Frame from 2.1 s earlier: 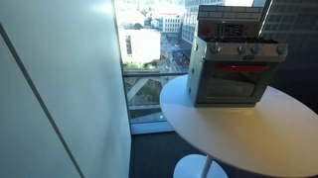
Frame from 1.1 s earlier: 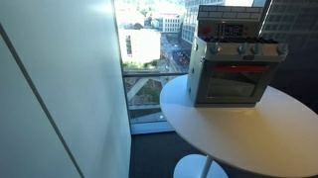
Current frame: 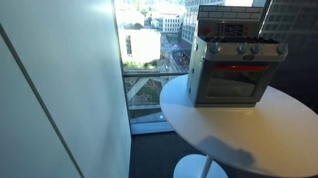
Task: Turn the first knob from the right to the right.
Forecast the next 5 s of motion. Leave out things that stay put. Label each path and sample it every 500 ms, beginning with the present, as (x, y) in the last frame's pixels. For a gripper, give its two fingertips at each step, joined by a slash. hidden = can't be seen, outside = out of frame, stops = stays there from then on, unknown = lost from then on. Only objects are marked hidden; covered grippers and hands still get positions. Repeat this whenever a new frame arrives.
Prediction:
gripper: outside outside outside outside outside outside outside outside/(311, 31) outside/(308, 34) outside/(297, 38) (311, 47)/(289, 39)

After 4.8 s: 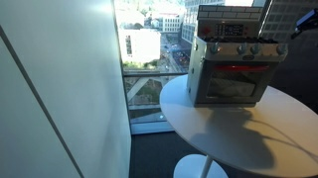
gripper: (314, 47)/(292, 40) (305, 47)/(284, 39) (296, 48)/(276, 41) (291, 49)/(271, 41) (285, 49)/(272, 44) (284, 47)/(280, 46) (284, 47)/(281, 46) stops

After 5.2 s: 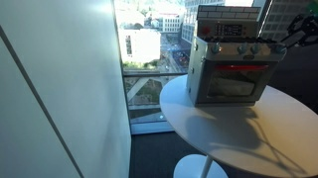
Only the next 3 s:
gripper: (286, 48)/(282, 42) (290, 51)/(278, 36) (294, 54)/(277, 40) (307, 56)/(284, 44) outside/(297, 50) outside/(314, 53) outside

